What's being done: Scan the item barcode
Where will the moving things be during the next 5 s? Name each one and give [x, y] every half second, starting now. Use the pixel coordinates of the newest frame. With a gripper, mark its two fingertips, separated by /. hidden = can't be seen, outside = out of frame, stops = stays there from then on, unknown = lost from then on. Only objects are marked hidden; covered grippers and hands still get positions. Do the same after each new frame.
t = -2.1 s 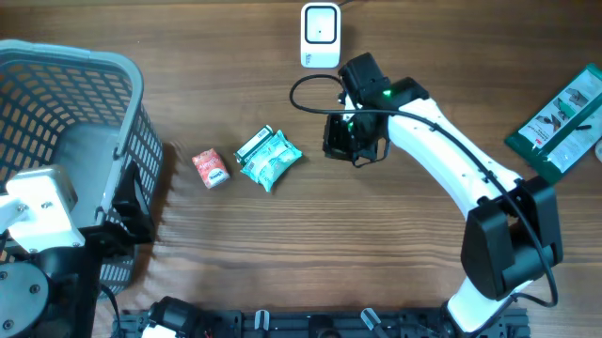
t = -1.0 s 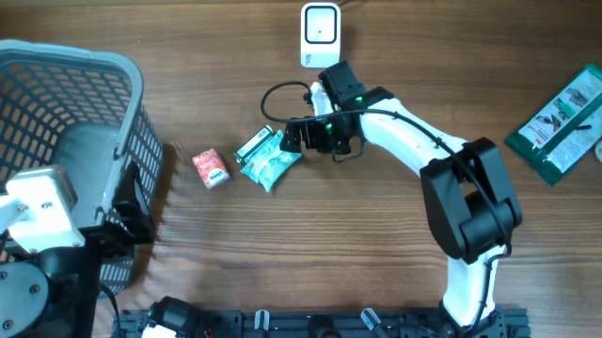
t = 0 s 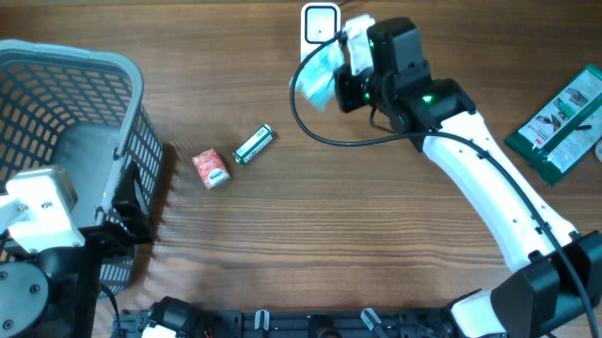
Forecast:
teal wipes packet: [319, 75] [342, 8] [340, 16] hidden hidden [520, 76] stops
green and white gum pack: [254, 145] [254, 145] [254, 145] [254, 145] [254, 145] [258, 145] [277, 147] [296, 149] hidden hidden [356, 131]
robot's right gripper: [340, 70]/[341, 70] [351, 7]/[352, 6] [346, 21]/[347, 21] [537, 80]/[551, 81] [343, 88]/[377, 110] [237, 138]/[277, 146] [238, 139]/[241, 139] [281, 148]/[319, 135] [295, 164]/[322, 152] [344, 147]/[383, 135] [340, 131]/[387, 122]

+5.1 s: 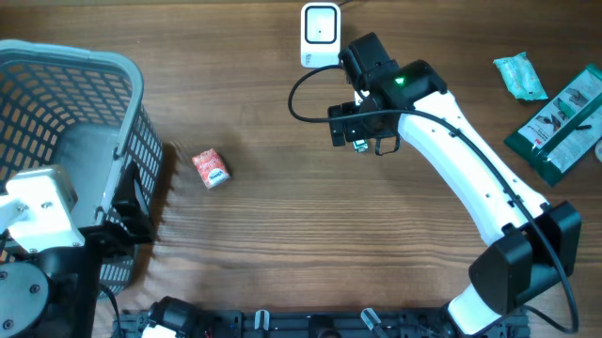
green and white gum pack: [356, 131] [356, 131] [356, 131] [356, 131] [356, 131] [356, 131] [351, 128] [319, 103] [294, 51] [309, 48] [304, 54]
robot's right gripper: [340, 131]/[387, 122] [341, 143]/[389, 135] [340, 146]/[387, 138] [342, 149]/[388, 140] [326, 128]/[357, 165] [329, 105]/[345, 145] [346, 135]/[374, 135] [294, 109]/[297, 110] [303, 60]/[303, 64] [306, 53]/[306, 57] [271, 108]/[272, 111]

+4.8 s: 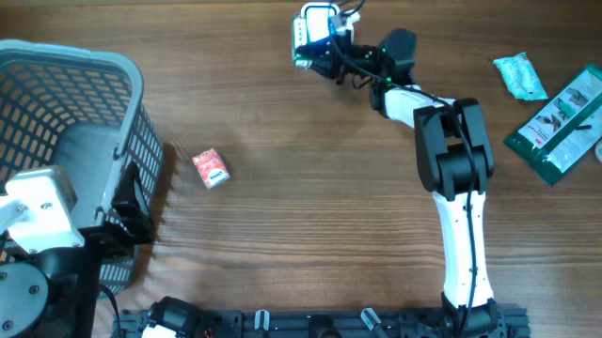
green and white gum pack: [300, 42] [309, 72] [317, 101] [329, 116] [344, 109] [359, 101] [380, 126] [383, 131] [370, 112] [326, 94] hidden
robot's right gripper: [295, 56]/[295, 59] [306, 131]/[342, 128] [340, 111]/[348, 109] [321, 112]/[323, 112] [327, 112]/[328, 112] [359, 89]/[359, 89] [394, 128]/[394, 128] [371, 117]/[376, 140] [376, 118]/[380, 125] [302, 112]/[318, 123] [284, 99]/[316, 103]

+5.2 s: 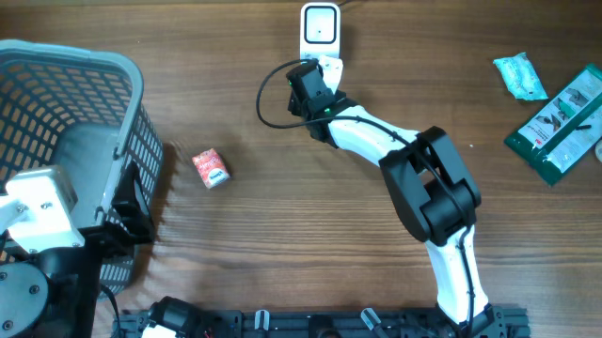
green and white gum pack: hidden [317, 127] [319, 99] [322, 62] [339, 29] hidden hidden [560, 93] [552, 101] [547, 106] [547, 106]
robot's right gripper: [300, 90]/[328, 96] [307, 107]/[310, 107] [286, 48]/[287, 52] [316, 46]/[316, 50] [341, 28]/[341, 31] outside outside [545, 72]/[555, 81] [326, 70]/[370, 78] [201, 183]/[229, 169] [206, 174]/[231, 164]

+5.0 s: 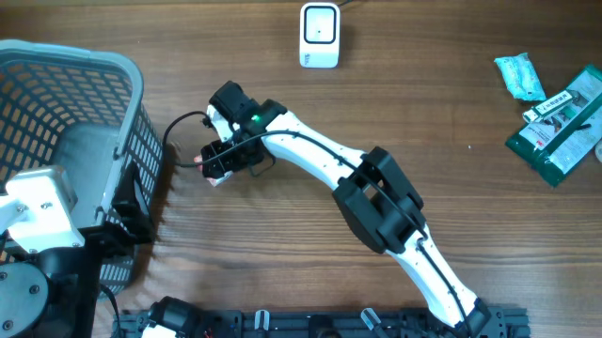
red tissue pack: [214, 167] [241, 145] [321, 76] [326, 3] [396, 46] [465, 89] [507, 115] stops
robot's left gripper: [45, 177]/[129, 165] [45, 177]/[129, 165] [45, 177]/[129, 165] [45, 177]/[129, 165] [45, 177]/[129, 165] [45, 177]/[129, 165] [45, 177]/[129, 165] [45, 177]/[129, 165] [45, 177]/[129, 165] [45, 177]/[129, 165] [60, 188]/[140, 179]
robot's right gripper: [205, 175]/[229, 165] [240, 165]/[241, 166] [330, 76]/[332, 75] [336, 18]/[337, 16] [345, 48]/[346, 46] [482, 115]/[523, 130] [519, 72]/[578, 100] [506, 100]/[573, 99] [449, 163]/[491, 165] [439, 170]/[483, 172] [439, 170]/[483, 172]

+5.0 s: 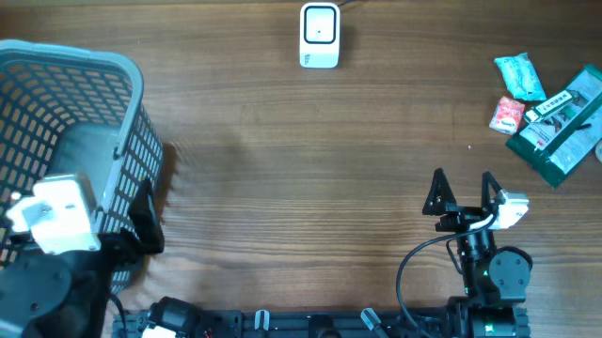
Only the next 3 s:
grey plastic basket: [68, 167] [63, 171] [59, 174] stops
robot's left gripper: [60, 188]/[140, 179] [186, 180]/[235, 192] [135, 197]/[182, 181] [136, 179]/[188, 173] [150, 183]/[196, 175] stops

